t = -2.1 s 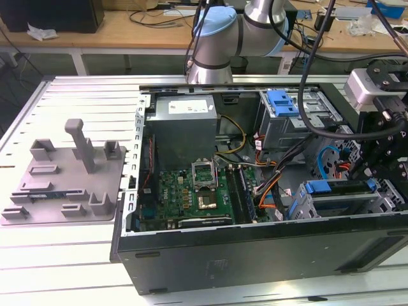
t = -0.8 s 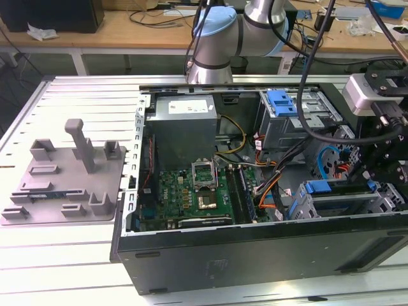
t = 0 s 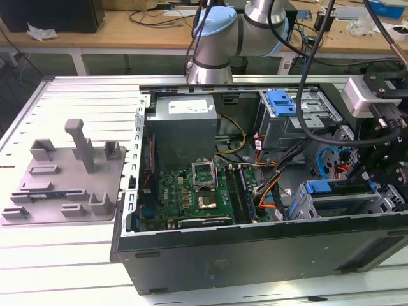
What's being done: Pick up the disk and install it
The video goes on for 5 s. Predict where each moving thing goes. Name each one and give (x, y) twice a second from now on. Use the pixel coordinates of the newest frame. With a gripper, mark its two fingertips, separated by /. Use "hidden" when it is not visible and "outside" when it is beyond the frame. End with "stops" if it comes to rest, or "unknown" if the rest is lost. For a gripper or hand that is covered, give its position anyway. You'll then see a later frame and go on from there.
gripper: (353, 177)/(355, 180) (352, 178)/(354, 181) (352, 178)/(353, 182) (351, 179)/(353, 183) (353, 175)/(355, 181) (360, 159)/(368, 173) (362, 157)/(369, 171) stops

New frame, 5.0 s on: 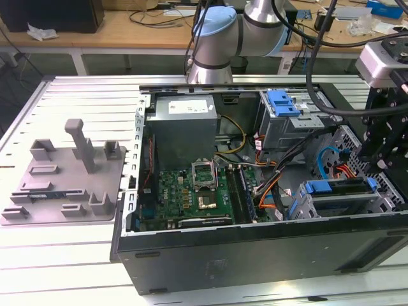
gripper: (361, 155)/(368, 169) (358, 150)/(366, 164) (356, 148)/(363, 160) (353, 145)/(361, 157) (352, 146)/(360, 158) (349, 145)/(357, 157) (347, 143)/(355, 153) (348, 146)/(357, 156) (345, 148)/(354, 157) (341, 148)/(350, 157) (340, 148)/(347, 157)

